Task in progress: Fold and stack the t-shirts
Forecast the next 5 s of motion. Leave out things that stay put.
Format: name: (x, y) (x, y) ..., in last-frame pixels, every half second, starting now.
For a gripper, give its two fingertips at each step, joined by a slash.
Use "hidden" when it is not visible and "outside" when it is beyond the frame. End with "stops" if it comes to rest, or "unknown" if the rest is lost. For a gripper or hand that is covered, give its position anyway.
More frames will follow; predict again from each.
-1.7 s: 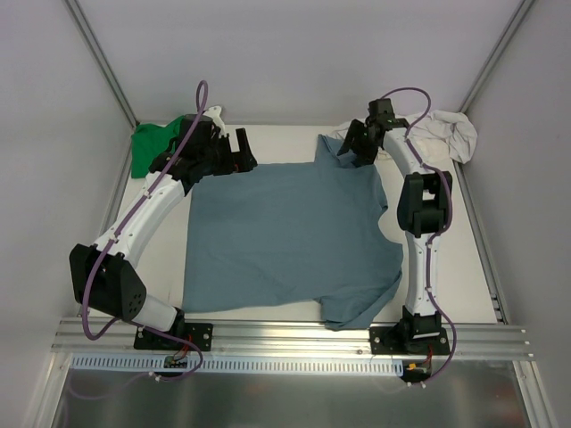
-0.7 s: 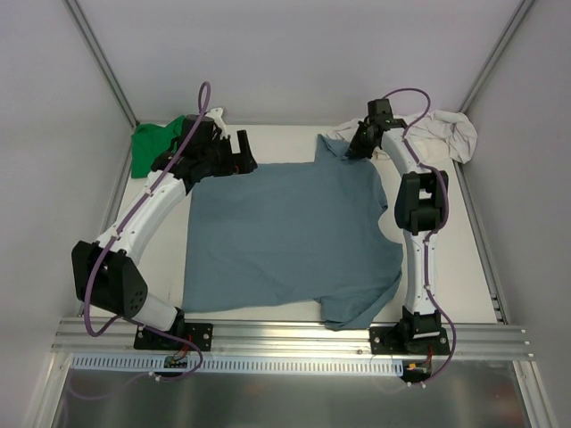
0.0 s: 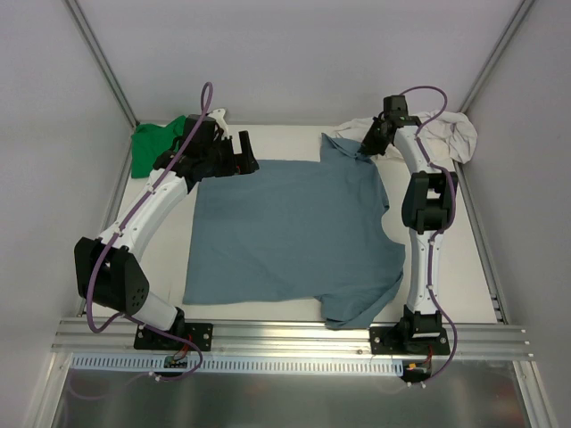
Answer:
robot's left gripper: (229, 169)/(258, 166) (229, 169)/(258, 166) (227, 172)/(256, 168) (206, 162)/(233, 159) (199, 150)/(224, 146) (191, 160)/(212, 149) (203, 165)/(222, 153) (200, 161)/(220, 150) (200, 163)/(220, 152) (204, 162)/(221, 152) (215, 162)/(216, 162)
robot's right gripper: (360, 152)/(360, 152) (362, 145)/(362, 145) (375, 136)/(375, 136) (374, 145)/(374, 145) (374, 146)/(374, 146) (375, 145)/(375, 145) (375, 145)/(375, 145) (374, 146)/(374, 146) (374, 146)/(374, 146) (374, 142)/(374, 142) (375, 140)/(375, 140)

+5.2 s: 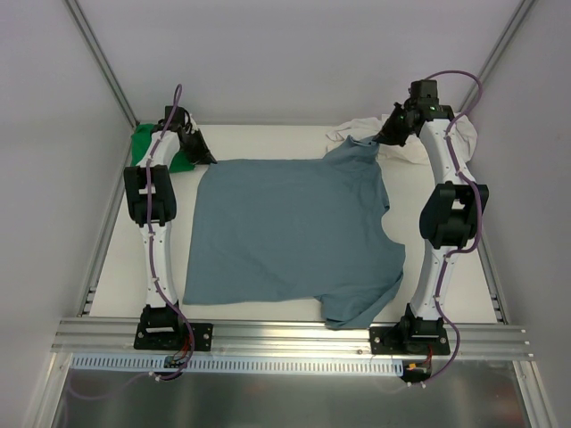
blue-gray t-shirt: (294, 230) (292, 229) (291, 234) (291, 241) stops
robot's left gripper: (215, 163)/(216, 162) (210, 152)/(211, 151) (208, 152)/(209, 151) (213, 160)/(214, 159) (212, 161)/(213, 160) (212, 161)/(213, 161) (214, 161)/(214, 161) (216, 160)/(217, 160) stops
robot's right gripper: (375, 140)/(375, 140) (375, 143)/(375, 143) (383, 165)/(383, 165) (383, 186)/(383, 186) (382, 212)/(382, 212) (377, 237)/(404, 252) (371, 225)/(391, 238) (358, 211)/(375, 220) (357, 207)/(369, 214) (361, 214)/(361, 214) (355, 216)/(355, 216)

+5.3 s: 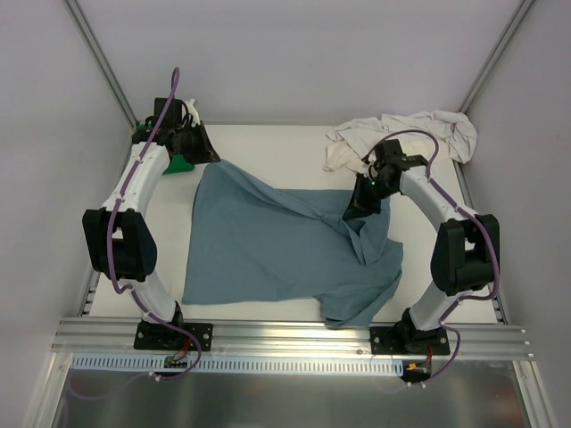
blue-gray t-shirt: (291, 245) (291, 246) (292, 247) (293, 249) (293, 251) (289, 255) stops
robot's left gripper: (218, 159)/(219, 158) (221, 160)/(222, 160) (224, 164)/(225, 164) (210, 187)/(211, 187) (205, 200)/(206, 200) (166, 214)/(195, 205) (167, 217)/(198, 206) (200, 206)/(227, 195) (209, 213)/(235, 202) (208, 219)/(234, 208) (208, 221)/(234, 210)
robot's right gripper: (344, 218)/(344, 218) (333, 243)/(355, 253) (330, 236)/(355, 244) (333, 228)/(358, 236) (333, 228)/(359, 237) (336, 227)/(361, 236) (336, 225)/(361, 234) (334, 182)/(357, 193) (333, 190)/(354, 203) (334, 190)/(356, 203) (332, 194)/(353, 208)

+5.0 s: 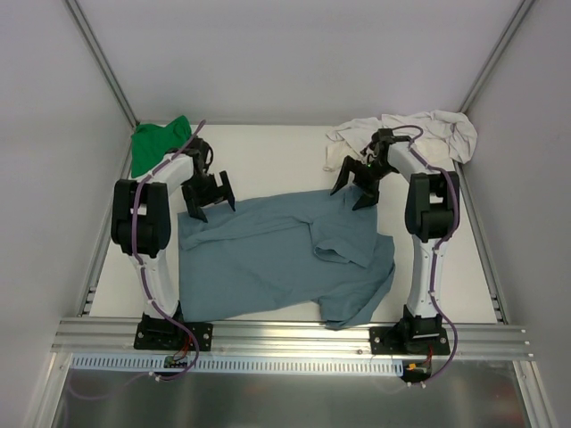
blue-gray t-shirt: (286, 257) (285, 248) (285, 232) (288, 216) (290, 209) stops
robot's left gripper: (208, 220)/(234, 210) (211, 215)/(236, 203) (214, 196)/(239, 184) (219, 176)/(243, 166) (224, 161)/(247, 151) (219, 165)/(245, 157) (214, 219)/(238, 209) (218, 217)/(241, 208) (219, 210)/(243, 201) stops
robot's right gripper: (332, 194)/(353, 208) (331, 187)/(352, 202) (331, 177)/(351, 192) (342, 154)/(357, 172) (343, 139)/(354, 157) (364, 143)/(381, 160) (360, 242)/(383, 256) (366, 255)/(388, 267) (358, 247)/(379, 257) (359, 248)/(367, 251) (368, 257)/(368, 257)

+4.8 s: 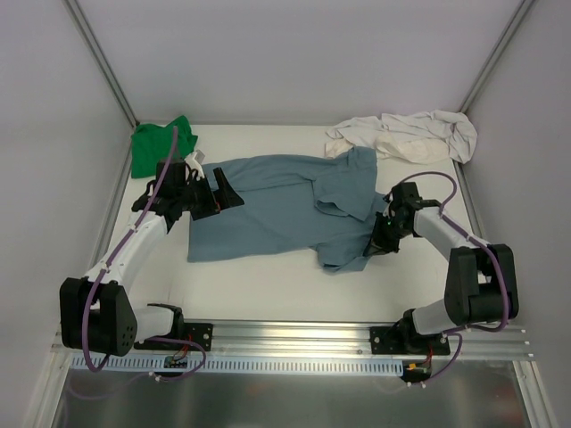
robot's left gripper: (219, 210)/(243, 201) (219, 211)/(243, 202) (220, 211)/(243, 202) (222, 212)/(245, 203) (226, 213)/(250, 206) (228, 212)/(252, 205) (228, 211)/(252, 204) (228, 210)/(251, 204) (223, 213)/(248, 207) (220, 216)/(246, 211) (200, 256)/(226, 245)
robot's right gripper: (364, 253)/(364, 253) (387, 257)/(387, 257) (387, 259)/(417, 272) (359, 271)/(387, 282) (348, 284)/(375, 295) (343, 282)/(366, 290) (350, 276)/(362, 280) (360, 272)/(360, 272) (374, 281)/(374, 281) (384, 277)/(384, 277) (385, 275)/(385, 275)

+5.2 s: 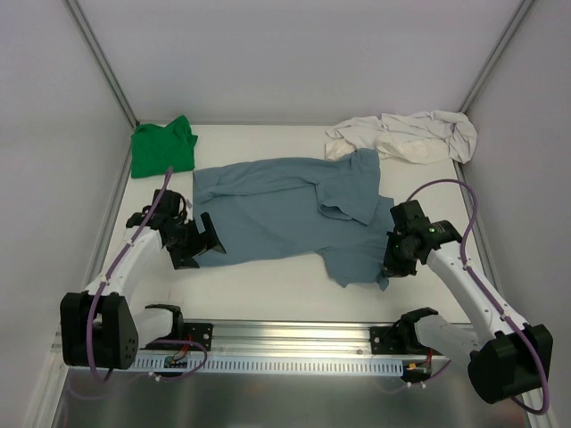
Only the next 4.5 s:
blue-gray t-shirt: (296, 214) (296, 214) (296, 214) (297, 214) (298, 214) (298, 210) (297, 204) (295, 197) (295, 193) (294, 192)
robot's left gripper: (198, 265)/(224, 251) (186, 269)/(211, 254) (185, 269)/(209, 252) (191, 266)/(211, 252) (204, 256)/(204, 255) (200, 239)/(201, 239) (199, 233)/(200, 232) (199, 223)/(200, 222) (201, 208)/(202, 207) (205, 193)/(206, 193)
robot's right gripper: (386, 274)/(386, 274) (386, 275)/(386, 275) (386, 275)/(386, 275) (386, 273)/(386, 273) (386, 272)/(386, 272) (384, 258)/(384, 258) (376, 230)/(376, 230) (361, 181)/(361, 181) (361, 164)/(361, 164) (348, 153)/(369, 167)

